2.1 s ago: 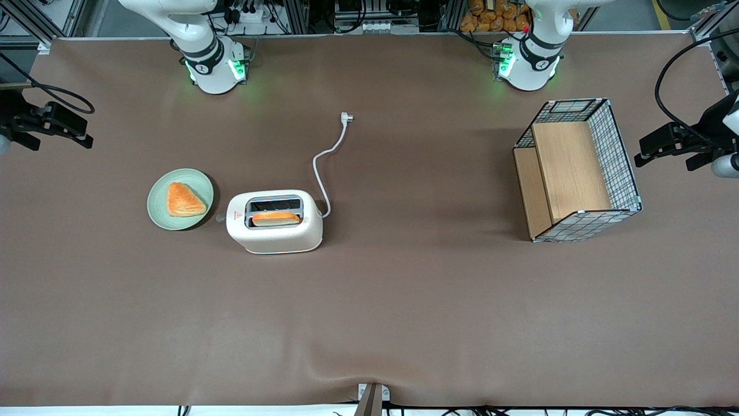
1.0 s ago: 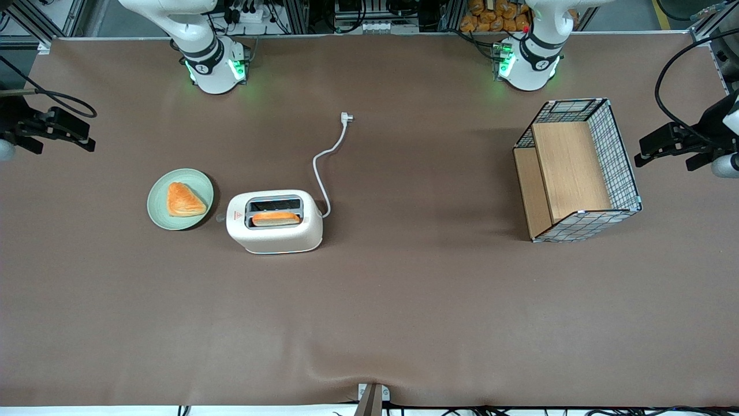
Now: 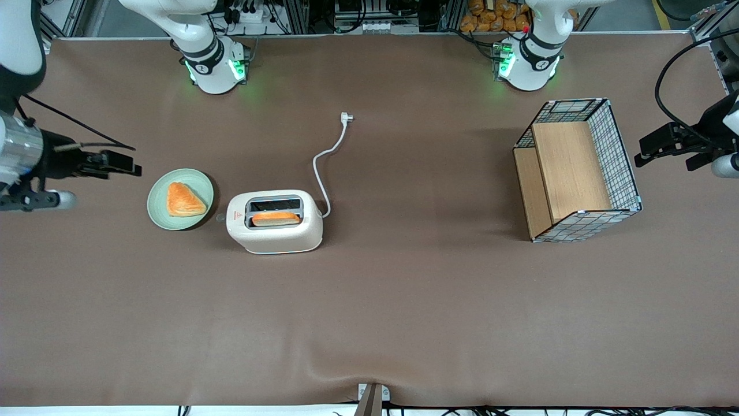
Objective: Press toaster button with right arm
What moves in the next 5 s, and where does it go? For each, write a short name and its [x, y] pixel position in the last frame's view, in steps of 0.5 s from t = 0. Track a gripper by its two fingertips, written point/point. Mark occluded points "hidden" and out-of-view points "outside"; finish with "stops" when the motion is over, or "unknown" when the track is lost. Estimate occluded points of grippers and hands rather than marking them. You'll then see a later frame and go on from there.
gripper: [109, 174]/[140, 171] [163, 193]/[166, 193] [196, 206]/[196, 206] [212, 214]/[212, 214] [218, 214]/[218, 214] [219, 213]/[220, 213] [221, 214]/[221, 214] [224, 216]/[224, 216] [227, 218]/[227, 218] stops

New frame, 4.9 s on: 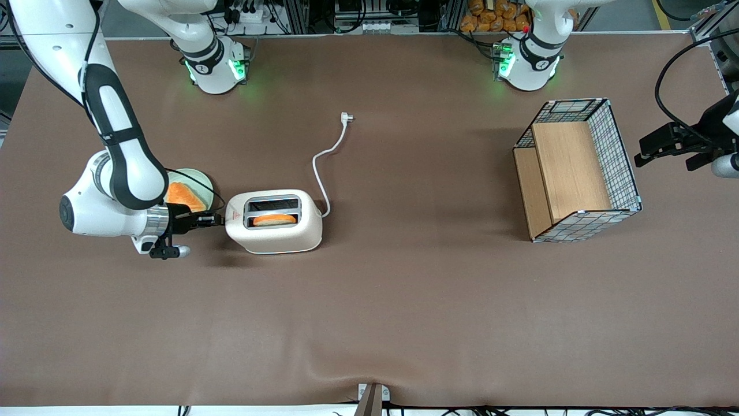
gripper: [229, 221]/[229, 221] [228, 222]/[228, 222] [228, 222]/[229, 222] [229, 222]/[229, 222] [228, 223]/[228, 223] [213, 229]/[218, 228] [179, 240]/[202, 235] [123, 251]/[156, 240] [75, 238]/[115, 228] [41, 195]/[84, 191] [36, 158]/[81, 156]

